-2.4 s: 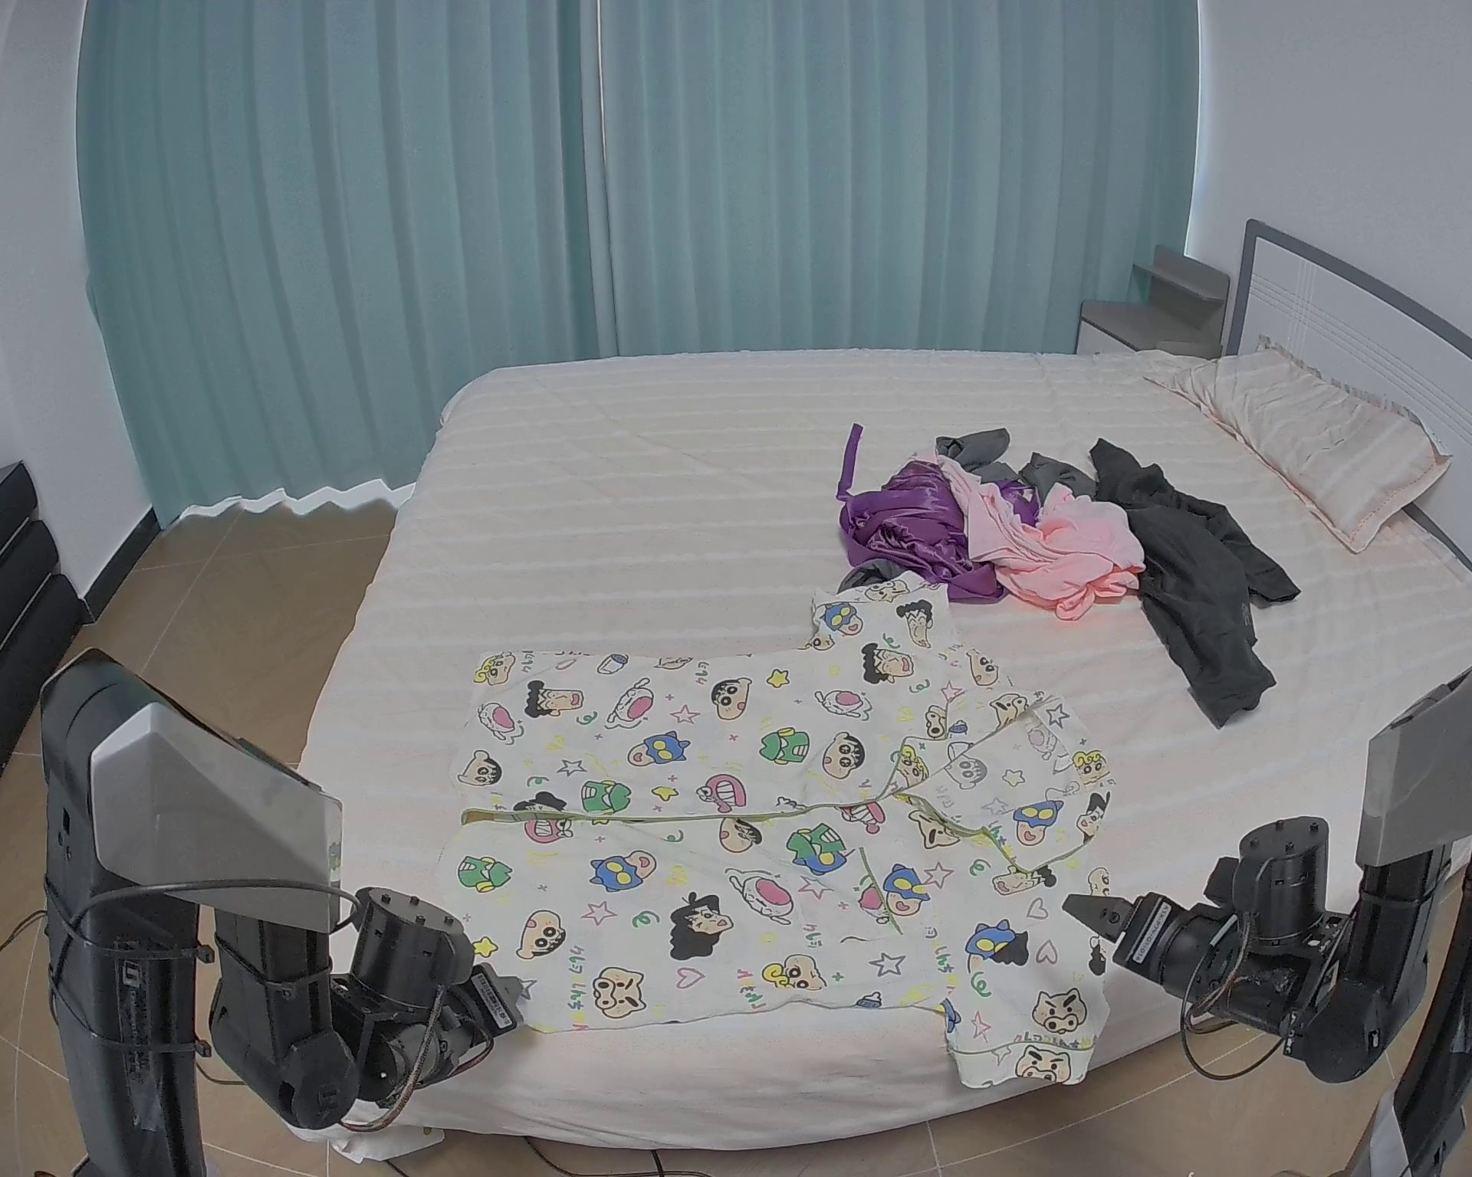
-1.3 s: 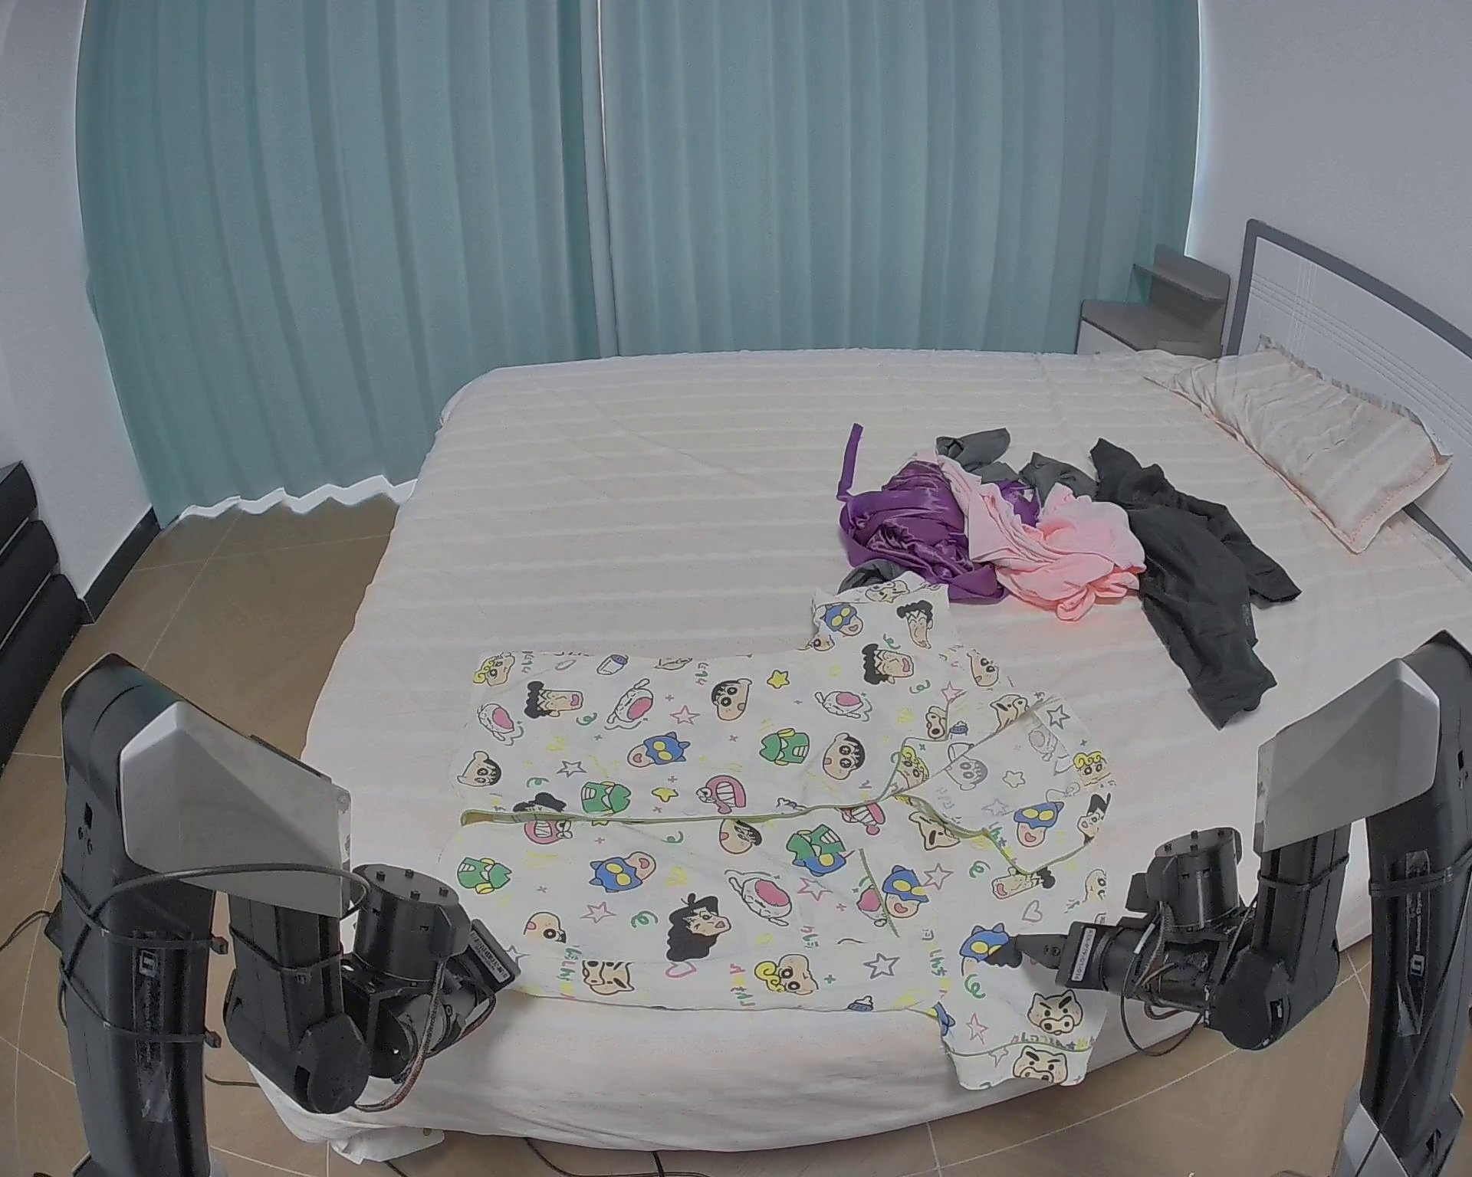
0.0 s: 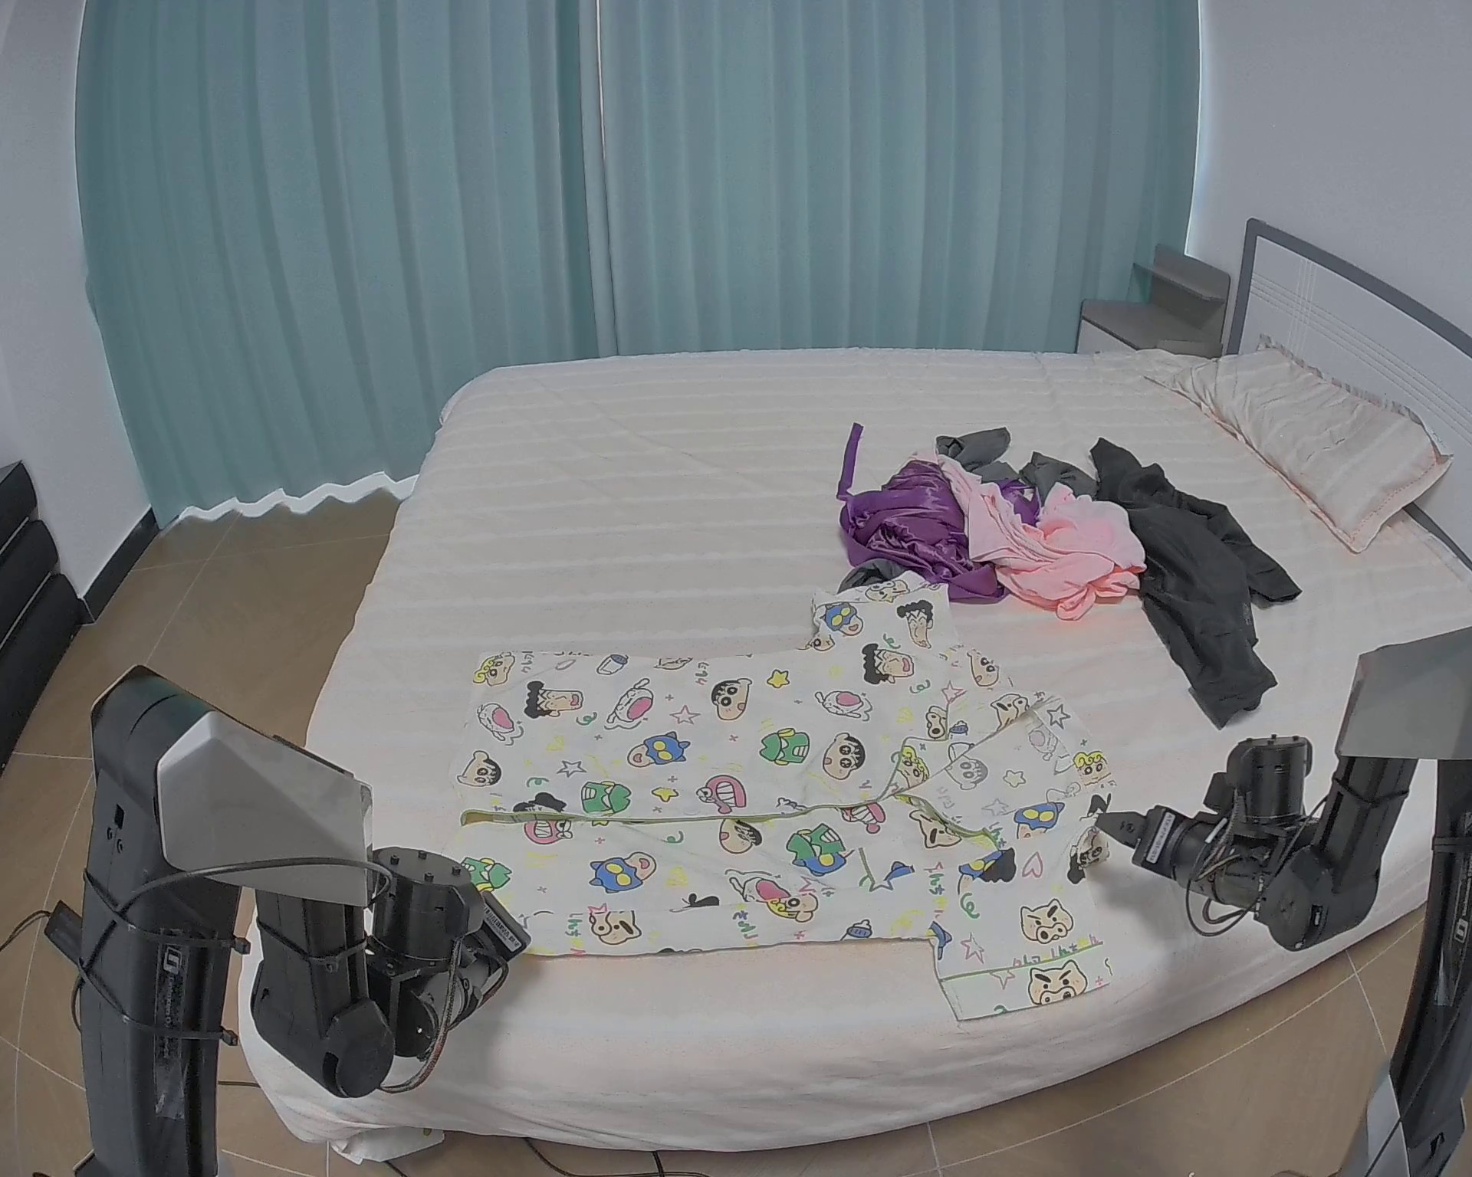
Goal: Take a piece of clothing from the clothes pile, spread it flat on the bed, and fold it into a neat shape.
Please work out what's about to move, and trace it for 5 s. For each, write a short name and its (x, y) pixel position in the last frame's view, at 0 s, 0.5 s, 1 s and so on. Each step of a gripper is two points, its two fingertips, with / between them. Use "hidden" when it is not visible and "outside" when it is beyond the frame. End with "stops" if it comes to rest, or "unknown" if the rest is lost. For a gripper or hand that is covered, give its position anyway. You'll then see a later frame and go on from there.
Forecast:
white cartoon-print pajama shirt: (796, 802) (796, 802) (796, 802) (796, 805) (796, 815) (796, 830) (796, 846) (796, 862) (794, 898) (792, 895) (787, 877)
robot's left gripper: (489, 921)/(492, 918) (489, 921)/(492, 918) (489, 921)/(493, 918) (489, 921)/(492, 919) (468, 925)/(472, 923) (461, 981)/(466, 979) (459, 1014)/(464, 1013) (453, 1035)/(458, 1034) (436, 1078)/(441, 1078) (449, 1047)/(454, 1045) (469, 983)/(473, 981)
robot's right gripper: (1102, 820)/(1169, 851) (1080, 904)/(1148, 907) (1031, 971)/(1103, 961) (1065, 968)/(1068, 968) (1098, 994)/(1102, 993) (1126, 1018)/(1130, 1017) (1146, 1040)/(1149, 1039) (1159, 1055)/(1163, 1053) (1166, 1079)/(1170, 1078) (1163, 1049)/(1167, 1048) (1142, 995)/(1145, 994)

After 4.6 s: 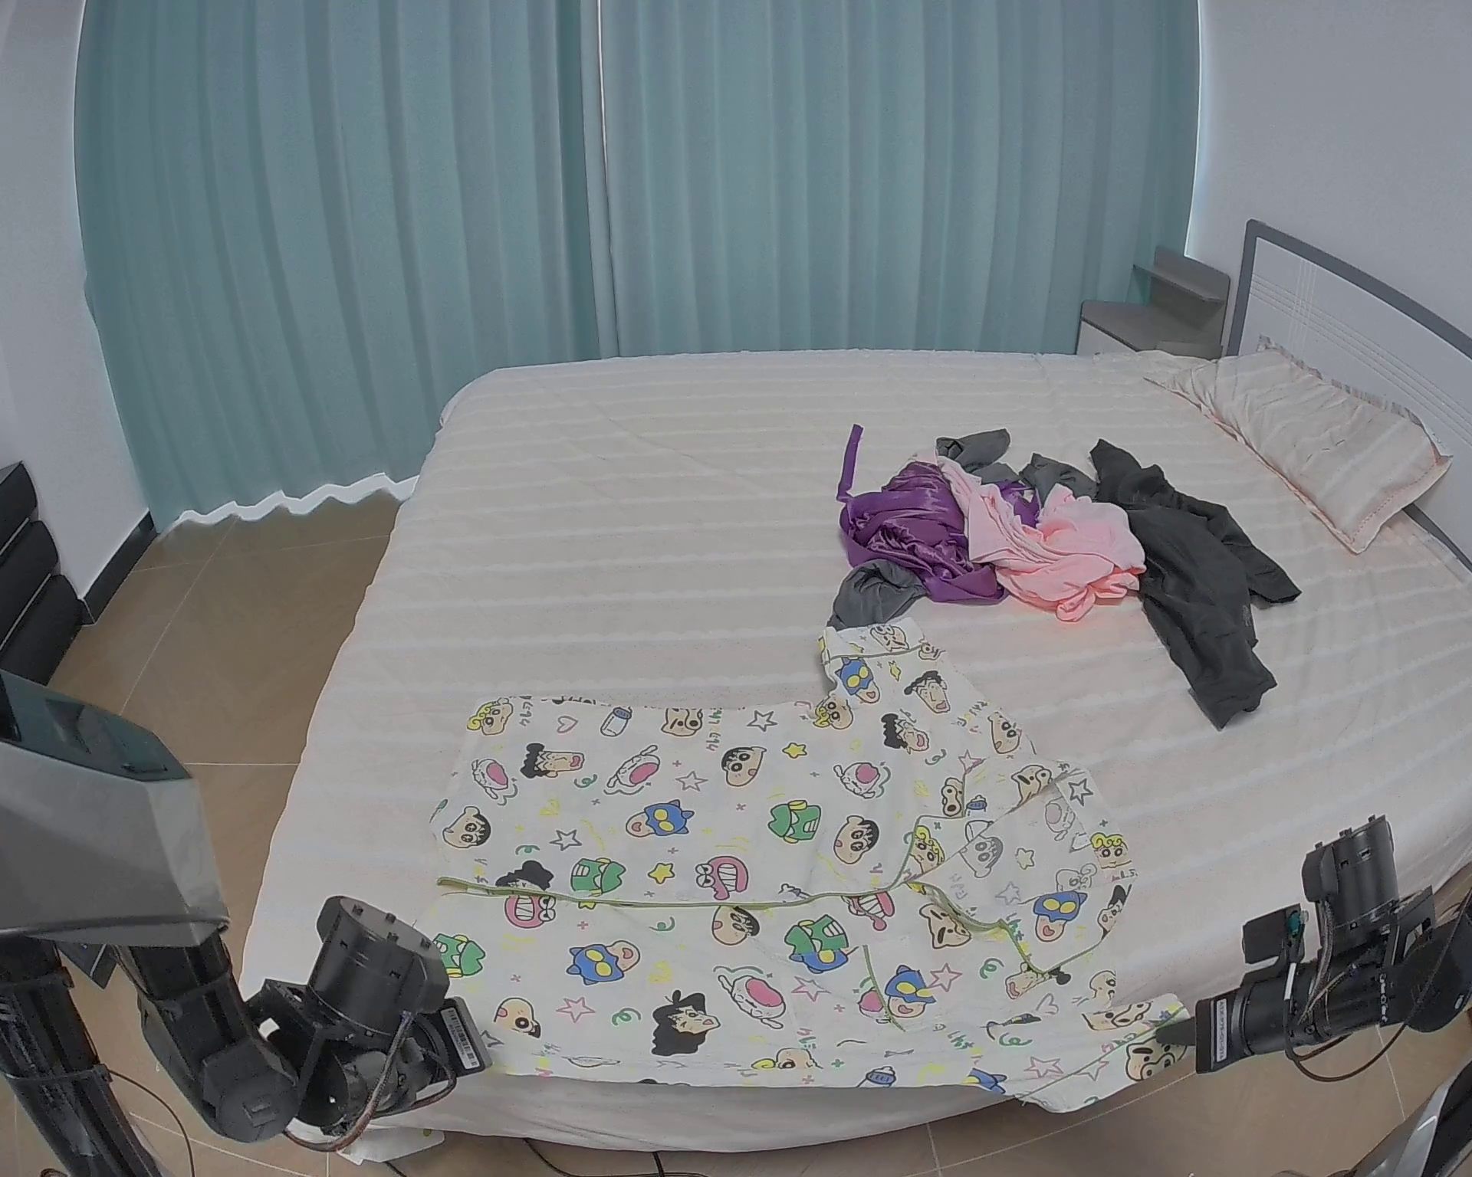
white cartoon-print pajama shirt: (791, 892) (787, 874) (782, 855) (780, 847) (779, 839) stops
robot's left gripper: (448, 1034)/(453, 1032) (470, 967)/(475, 965) (475, 925)/(479, 922) (463, 903)/(466, 901) (472, 875)/(476, 872) (471, 867)/(475, 864) (457, 876)/(496, 849) (414, 885)/(489, 821) (392, 950)/(451, 865) (404, 965)/(460, 878) (404, 969)/(460, 882)
robot's right gripper: (1161, 1034)/(1165, 1033) (1135, 985)/(1139, 984) (1108, 927)/(1112, 927) (1095, 871)/(1098, 871) (1082, 833)/(1086, 834) (1067, 817)/(1070, 819) (1053, 804)/(1065, 810) (1048, 757)/(1111, 825) (1012, 790)/(1073, 868) (1013, 794)/(1072, 869) (1012, 795)/(1065, 857)

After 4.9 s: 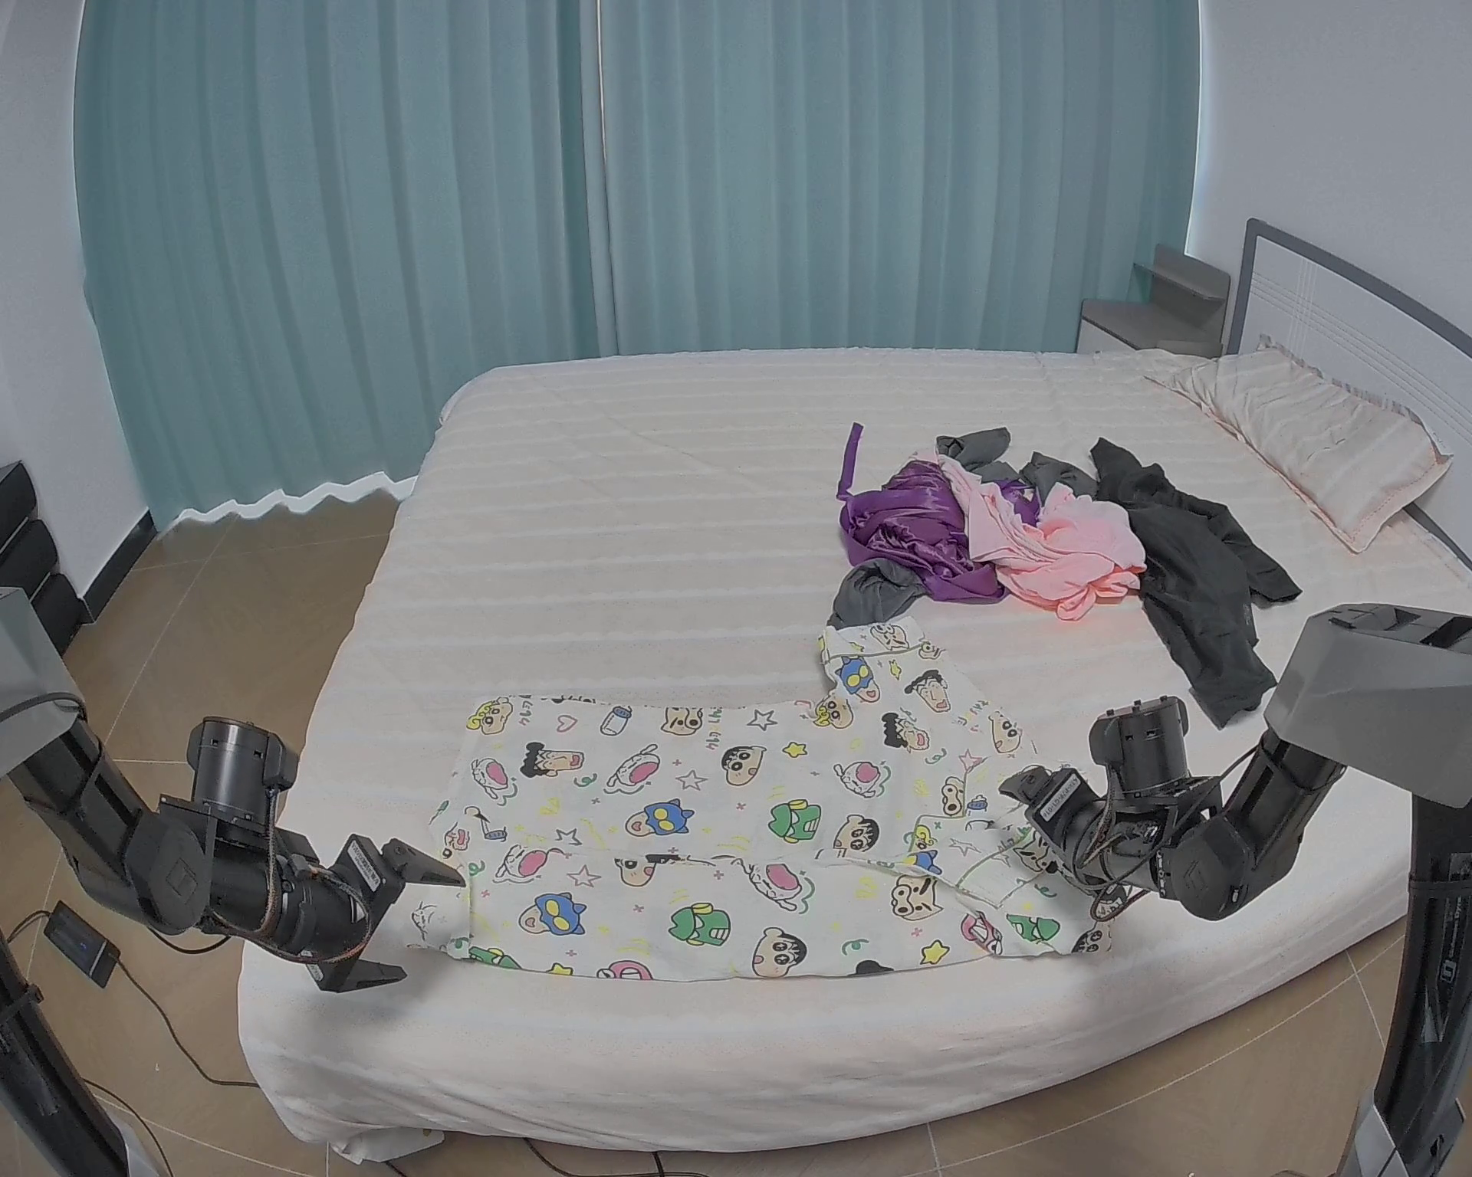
robot's right gripper: (1008, 788)/(1067, 860) (1057, 826)/(1060, 829) (1065, 834)/(1069, 837) (1070, 788)/(1074, 791) (1071, 800)/(1075, 804) (1050, 856)/(1093, 878) (1020, 867)/(1118, 913) (1042, 907)/(1131, 898) (1041, 892)/(1116, 884) (1065, 896)/(1081, 896) (1077, 914)/(1081, 914)

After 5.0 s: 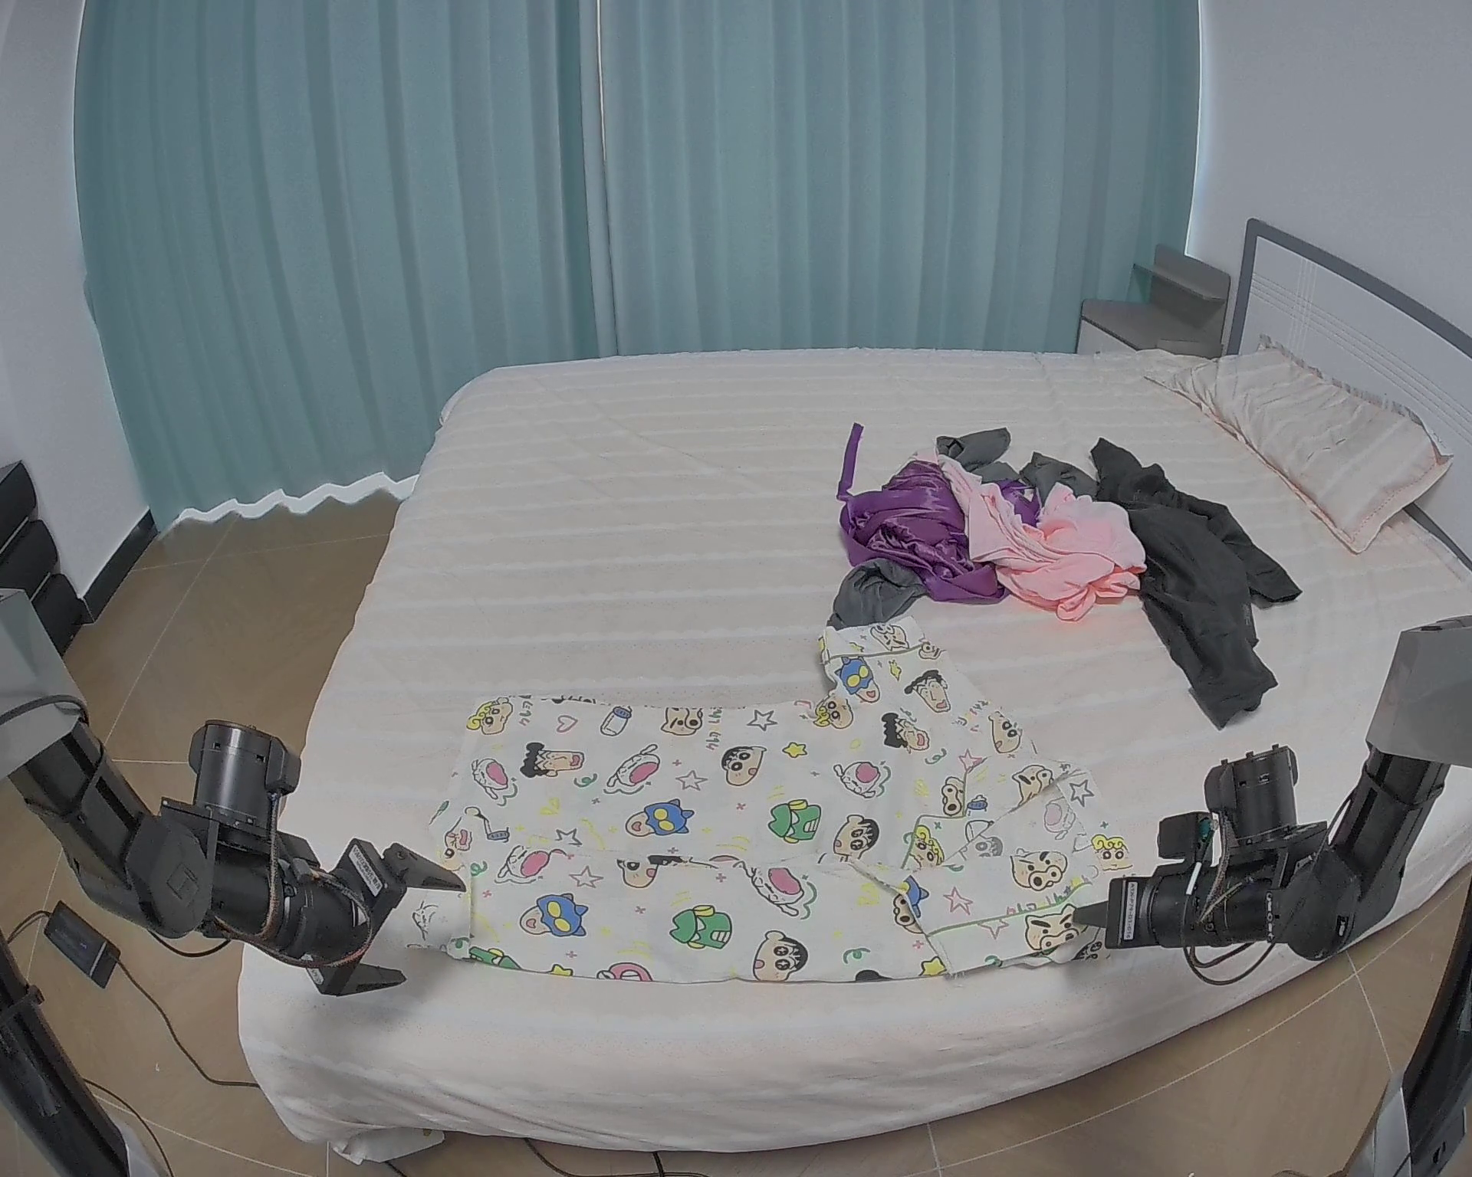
white cartoon-print pajama shirt: (777, 832) (778, 834) (779, 836) (780, 837) (780, 837) (780, 837) (780, 837) (780, 837) (778, 874) (777, 897) (777, 906)
robot's left gripper: (403, 973)/(460, 887) (403, 976)/(460, 890) (402, 976)/(459, 890) (401, 973)/(458, 887) (402, 967)/(459, 882) (402, 966)/(459, 881) (402, 966)/(460, 881) (402, 966)/(459, 880) (401, 966)/(457, 880) (400, 988)/(477, 931) (382, 991)/(488, 976)
robot's right gripper: (1077, 914)/(1081, 914) (1080, 937)/(1084, 937) (1037, 938)/(1117, 940) (873, 880)/(968, 885) (775, 918)/(876, 919) (772, 899)/(874, 902) (772, 870)/(872, 877) (819, 825)/(918, 846) (998, 871)/(1091, 902) (1045, 880)/(1130, 915) (1042, 888)/(1128, 920)

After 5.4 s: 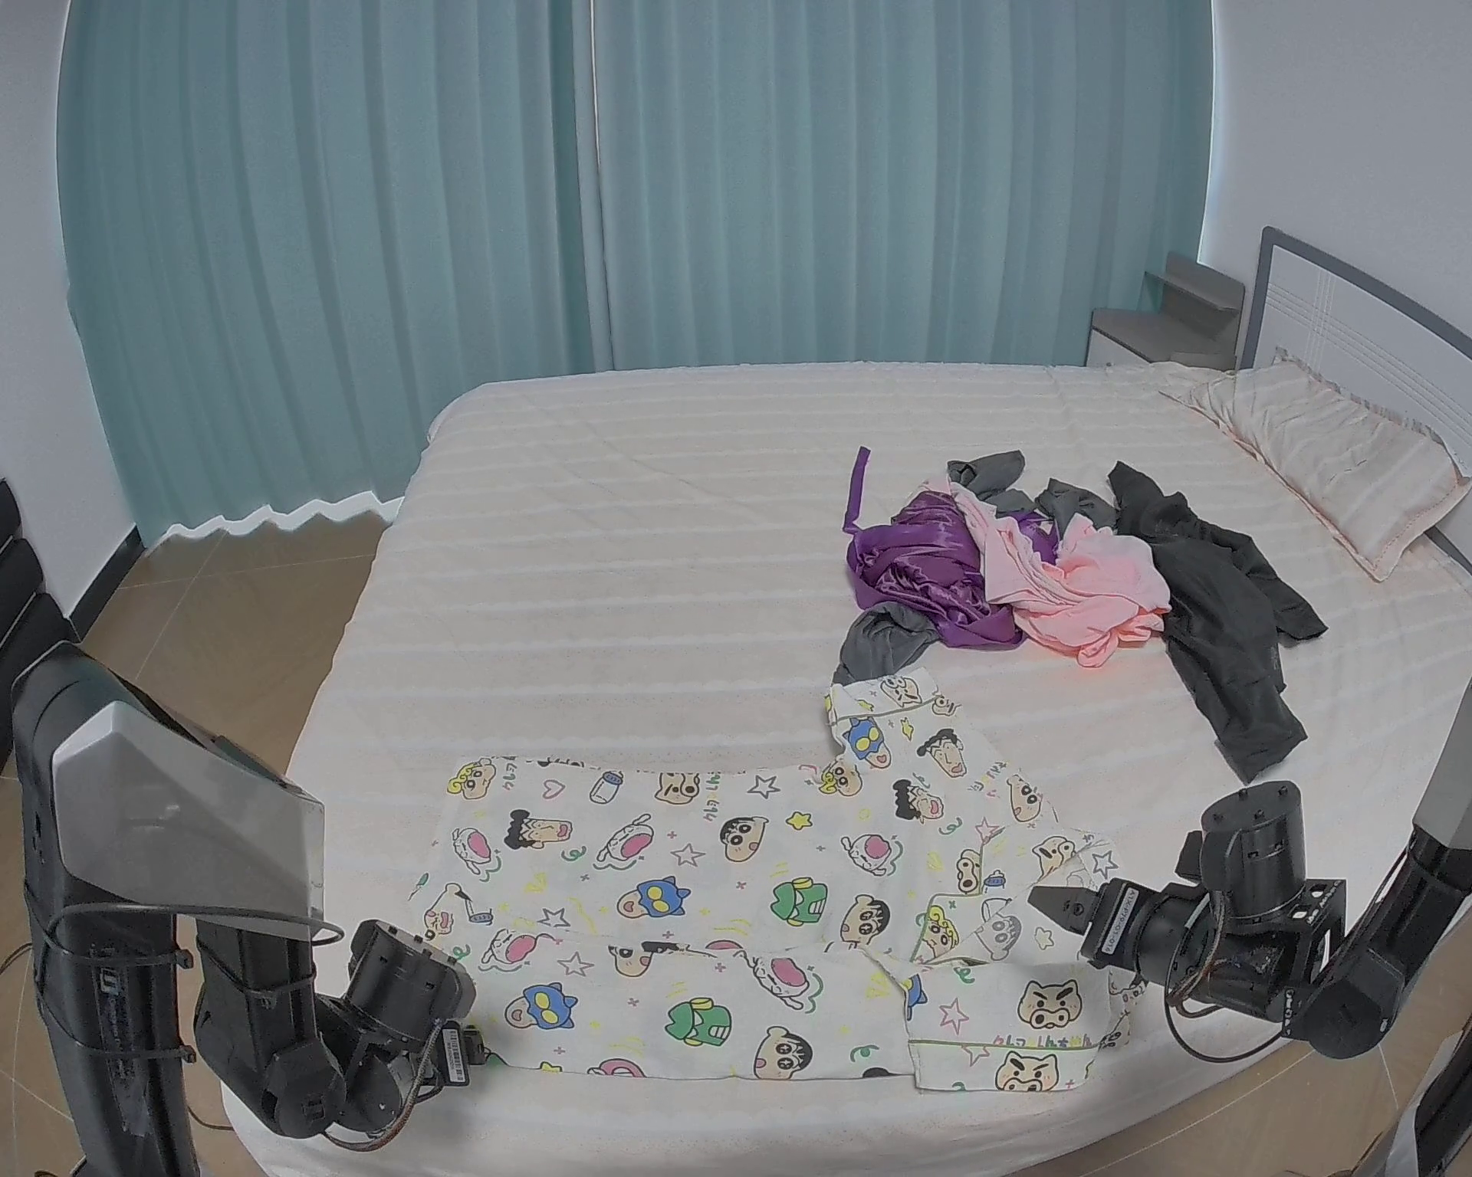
robot's left gripper: (357, 1026)/(467, 1031) (314, 1018)/(423, 1026) (277, 998)/(385, 1011) (268, 967)/(372, 973) (370, 924)/(454, 913) (418, 909)/(492, 889) (413, 918)/(490, 910) (417, 937)/(495, 933) (441, 950)/(445, 950) stops
robot's right gripper: (1038, 893)/(1124, 924) (1032, 905)/(1120, 933) (1034, 905)/(1122, 933) (1042, 907)/(1128, 935) (1048, 952)/(1129, 954) (1059, 961)/(1133, 956) (1052, 973)/(1125, 968) (1049, 978)/(1123, 973) (1048, 978)/(1120, 974) (1030, 969)/(1098, 955) (1050, 967)/(1054, 965)

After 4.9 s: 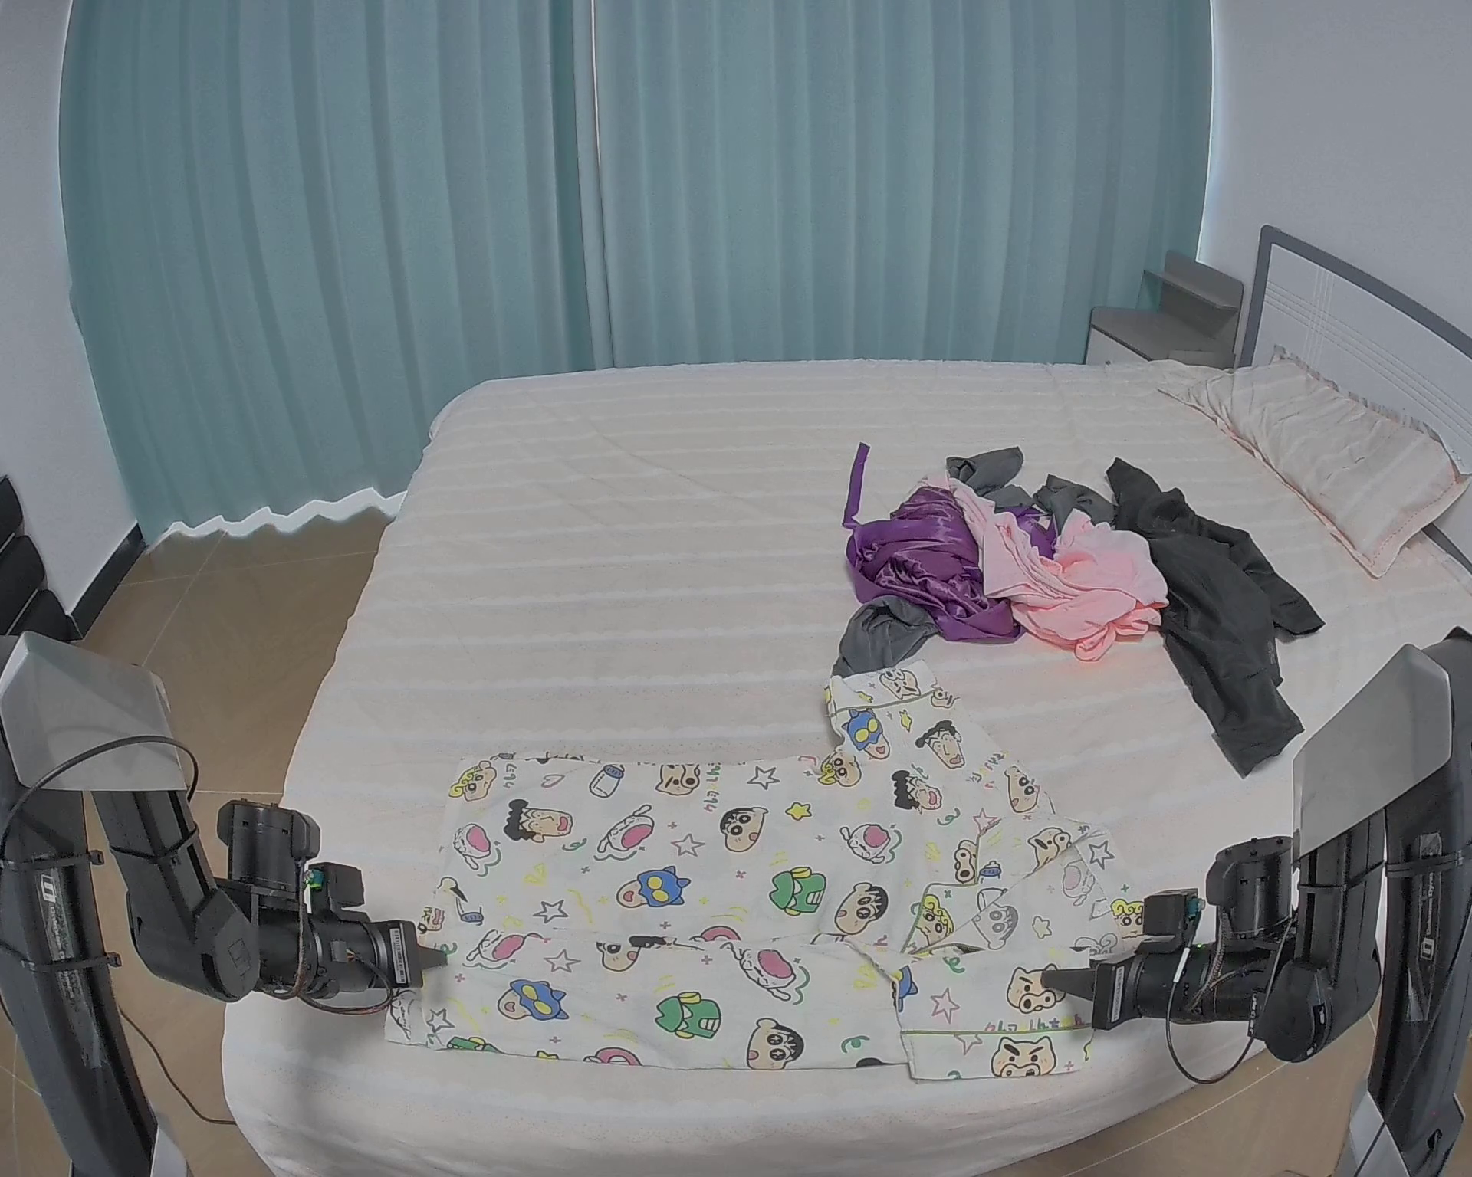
white cartoon-print pajama shirt: (770, 906) (769, 898) (768, 894) (768, 894) (768, 900) (765, 922) (750, 925) (734, 929) (725, 943) (725, 965) (725, 979)
robot's left gripper: (437, 957)/(441, 956) (427, 950)/(432, 950) (425, 952)/(435, 951) (363, 943)/(439, 931) (343, 886)/(404, 844) (346, 870)/(407, 826) (363, 870)/(423, 824) (359, 860)/(420, 814) (358, 854)/(416, 803) (358, 844)/(416, 796) (373, 817)/(436, 777)
robot's right gripper: (1047, 975)/(1059, 970) (1049, 919)/(1052, 919) (1032, 921)/(1057, 916) (1037, 910)/(1107, 909) (1052, 895)/(1123, 903) (1045, 899)/(1116, 907) (1042, 901)/(1114, 908) (1040, 903)/(1112, 909) stops

